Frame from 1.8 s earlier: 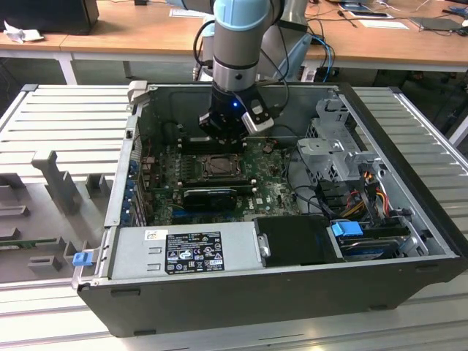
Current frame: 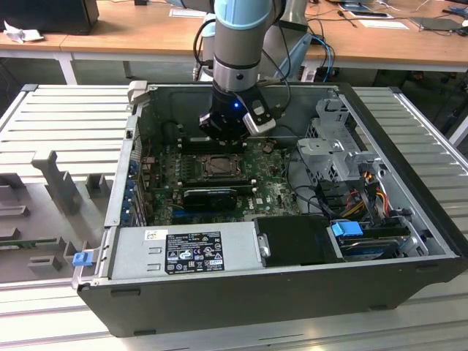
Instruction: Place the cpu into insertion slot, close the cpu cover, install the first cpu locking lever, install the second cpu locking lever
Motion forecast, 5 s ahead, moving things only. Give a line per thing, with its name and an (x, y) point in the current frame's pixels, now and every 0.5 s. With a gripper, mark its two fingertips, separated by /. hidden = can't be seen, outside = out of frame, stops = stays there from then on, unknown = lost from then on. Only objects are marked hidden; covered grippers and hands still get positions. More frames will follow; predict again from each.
gripper: (228, 153)/(227, 153) (228, 154)/(228, 154) (228, 152)/(228, 152) (228, 153)/(228, 153) (229, 155)/(228, 155) (229, 158)/(229, 158) (229, 155)/(229, 155) (229, 159)/(229, 159) (230, 160)/(230, 160) (230, 161)/(230, 161) (231, 165)/(230, 165)

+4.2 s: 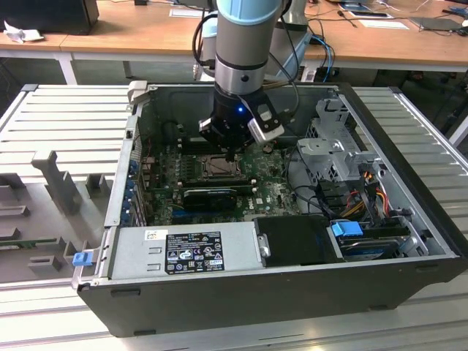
gripper: (230, 160)/(230, 160) (230, 163)/(230, 163) (231, 166)/(231, 166) (231, 169)/(231, 169) (230, 168)/(229, 168) (224, 169)/(223, 169) (218, 171)/(218, 171) (214, 173)/(214, 173) (212, 177)/(212, 177) (204, 177)/(204, 177) (201, 178)/(201, 178)

